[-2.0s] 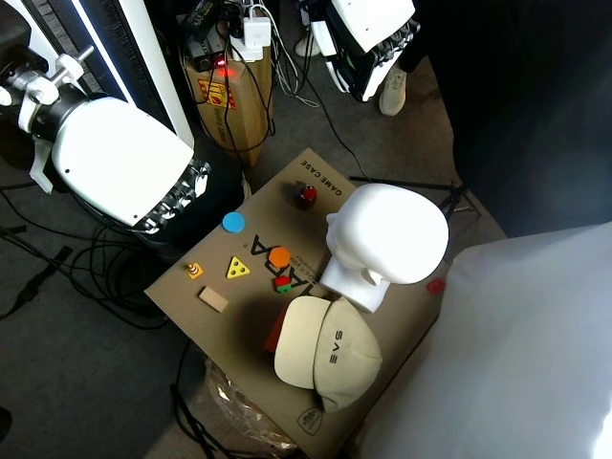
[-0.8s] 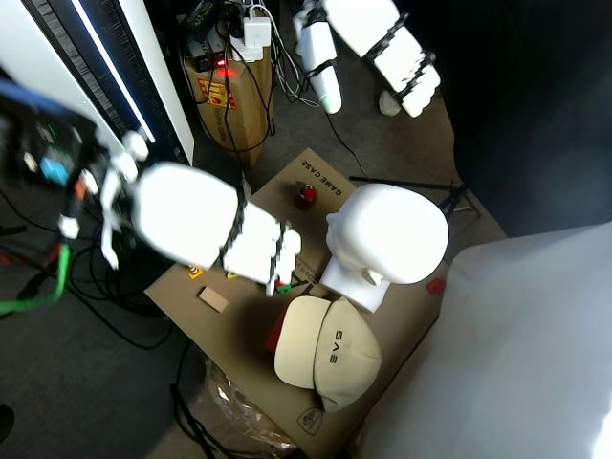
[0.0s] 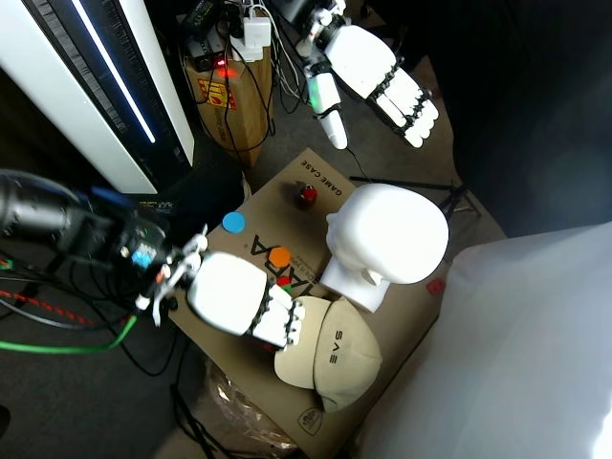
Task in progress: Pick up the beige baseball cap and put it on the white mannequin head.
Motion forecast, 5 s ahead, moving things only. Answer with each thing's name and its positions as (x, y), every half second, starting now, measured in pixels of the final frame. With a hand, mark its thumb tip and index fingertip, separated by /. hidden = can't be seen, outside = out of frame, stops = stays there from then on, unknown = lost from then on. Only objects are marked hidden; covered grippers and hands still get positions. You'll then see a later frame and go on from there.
beige baseball cap: (328, 351) (328, 351) (328, 351) (328, 351) (330, 351) (332, 351) (331, 353) (329, 355) (357, 384) (394, 401) (436, 343)
left robot hand: (274, 302)/(302, 311) (287, 329)/(312, 338) (301, 339)/(326, 346) (312, 337)/(337, 340) (321, 337)/(346, 340) (323, 338)/(347, 342) (324, 343)/(345, 345) (326, 349)/(343, 347) (360, 351)/(383, 349) (400, 340)/(431, 338) (433, 283)/(464, 279)
right robot hand: (341, 147)/(416, 145) (341, 155)/(414, 156) (336, 160)/(406, 163) (339, 159)/(407, 161) (339, 158)/(407, 160) (341, 156)/(410, 158) (340, 154)/(408, 155) (338, 152)/(406, 153) (338, 151)/(407, 151) (338, 149)/(409, 148) (342, 142)/(411, 137)

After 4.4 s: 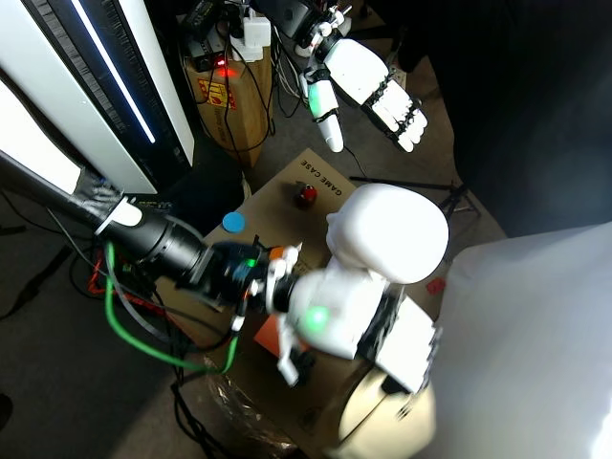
beige baseball cap: (385, 413) (428, 355) (470, 297) (497, 246) (461, 226) (436, 220) (413, 227) (396, 226) (385, 226) (378, 228) (375, 229)
left robot hand: (394, 352)/(425, 350) (426, 295)/(457, 291) (458, 237)/(490, 231) (471, 188)/(503, 179) (409, 174)/(436, 156) (369, 174)/(396, 150) (345, 191)/(373, 171) (329, 198)/(355, 184) (316, 199)/(341, 187) (308, 202)/(334, 190) (306, 203)/(333, 192)
right robot hand: (338, 150)/(408, 150) (341, 144)/(411, 139) (345, 137)/(413, 128) (348, 131)/(415, 118) (350, 125)/(416, 117) (351, 124)/(419, 118) (353, 127)/(421, 120) (354, 126)/(422, 119) (356, 126)/(423, 119) (356, 126)/(424, 119) (348, 131)/(417, 126)

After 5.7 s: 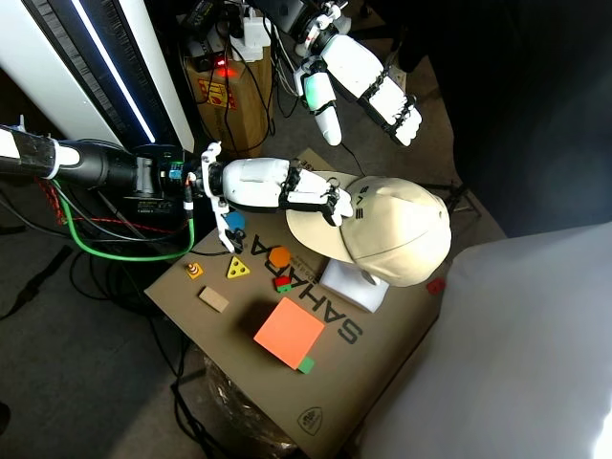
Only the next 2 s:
left robot hand: (306, 207)/(348, 208) (277, 196)/(329, 196) (263, 199)/(304, 224) (243, 223)/(266, 226) (245, 205)/(260, 195)
right robot hand: (335, 143)/(405, 144) (334, 142)/(406, 144) (348, 134)/(409, 135) (349, 128)/(372, 134) (347, 121)/(360, 109)

